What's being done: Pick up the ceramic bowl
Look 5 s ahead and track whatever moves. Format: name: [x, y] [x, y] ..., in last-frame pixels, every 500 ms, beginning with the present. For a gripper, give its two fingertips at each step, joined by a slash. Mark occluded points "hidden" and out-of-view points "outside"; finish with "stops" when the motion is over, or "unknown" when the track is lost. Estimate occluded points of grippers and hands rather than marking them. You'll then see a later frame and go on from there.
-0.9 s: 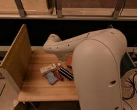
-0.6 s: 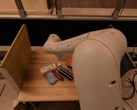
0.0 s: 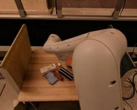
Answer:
orange ceramic bowl: [72, 59] [72, 59] [72, 59] [72, 59] [72, 59] [72, 59] [72, 59] [72, 59] [72, 59] [73, 56] [73, 53]
robot's right gripper: [66, 68]/[72, 56] [66, 68]/[72, 56] [66, 68]/[72, 56] [61, 63]/[65, 52] [61, 61]/[66, 51] [61, 64]/[67, 54] [66, 67]/[73, 59] [66, 69]/[73, 61] [66, 68]/[72, 63] [69, 64]/[70, 63] [65, 59]/[65, 59]

